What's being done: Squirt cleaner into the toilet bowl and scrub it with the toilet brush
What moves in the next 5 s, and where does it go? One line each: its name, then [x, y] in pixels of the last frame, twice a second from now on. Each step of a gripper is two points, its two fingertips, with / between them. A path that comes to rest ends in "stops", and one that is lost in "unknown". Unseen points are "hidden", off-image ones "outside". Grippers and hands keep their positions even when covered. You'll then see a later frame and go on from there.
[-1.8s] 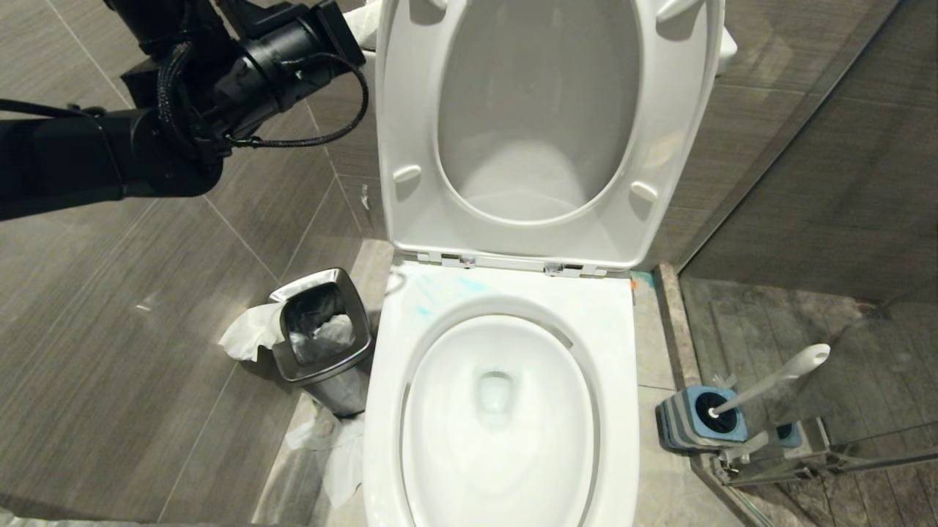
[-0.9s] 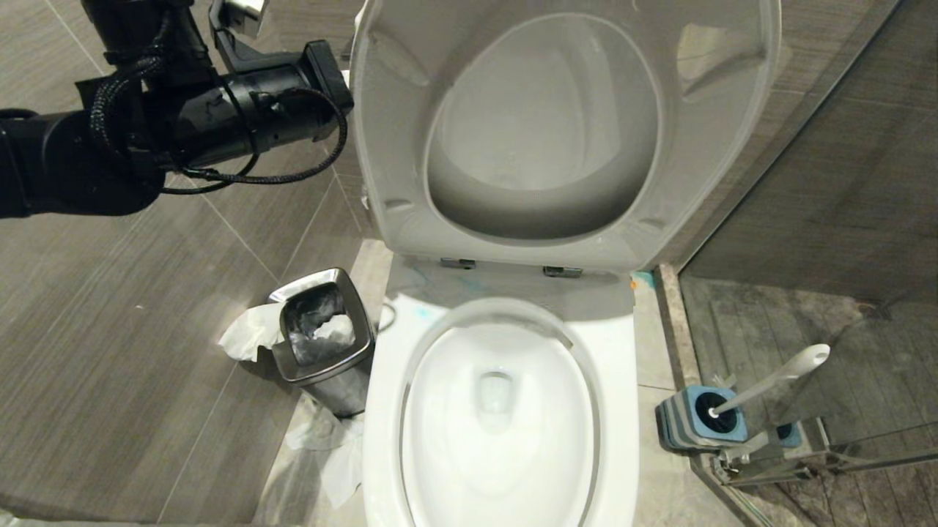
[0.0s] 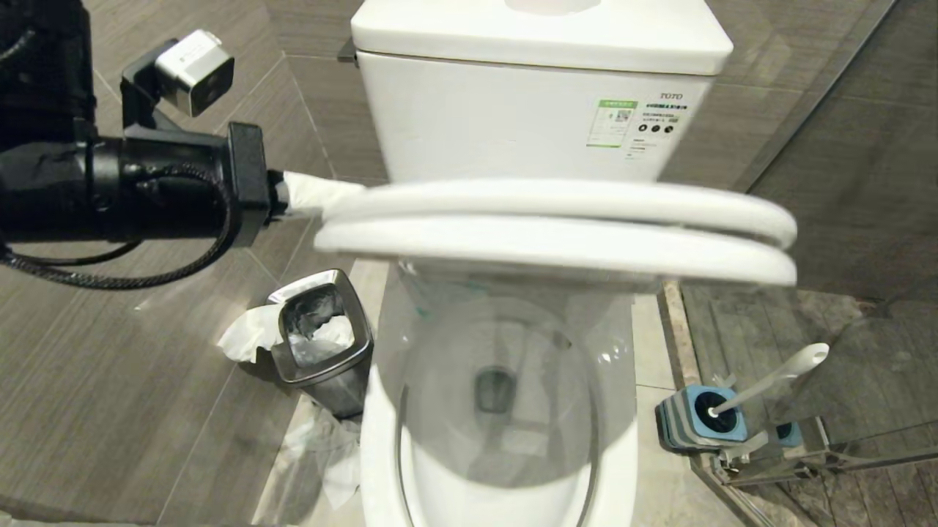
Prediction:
white toilet lid: [551, 224] [546, 316] [543, 341] [531, 341] [518, 338] [514, 341] [514, 347] [512, 354] [511, 369] [511, 393] [509, 401]
white toilet seat: [548, 258] [540, 373] [535, 406] [525, 394] [514, 377] [511, 377] [511, 384] [511, 390] [510, 399] [509, 413] hidden
robot's left gripper: [365, 203]/[367, 202] [292, 322]/[294, 322] [249, 285]/[251, 284] [245, 284]/[247, 284] [242, 281]/[244, 281] [247, 327]/[248, 328] [305, 282]/[307, 284] [414, 280]/[416, 281] [434, 324]/[435, 325] [438, 374]/[439, 375] [434, 397]/[436, 398]

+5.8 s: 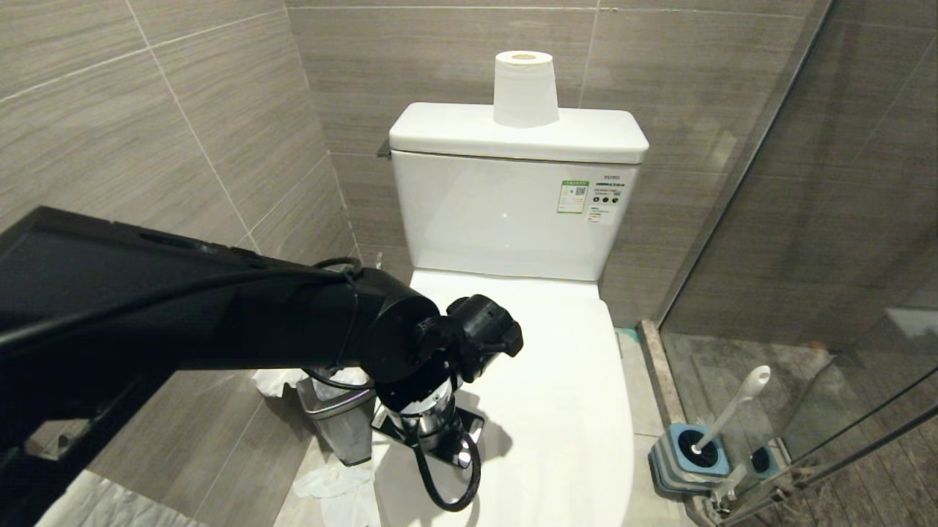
robot's left gripper: [433, 437]/[434, 437] [427, 448]/[428, 449] [424, 458]/[426, 459] [423, 463]/[425, 464] [428, 415]/[430, 416] [400, 344]/[402, 345] [326, 283]/[328, 283] [192, 217]/[194, 218] [60, 172]/[63, 173] outside outside

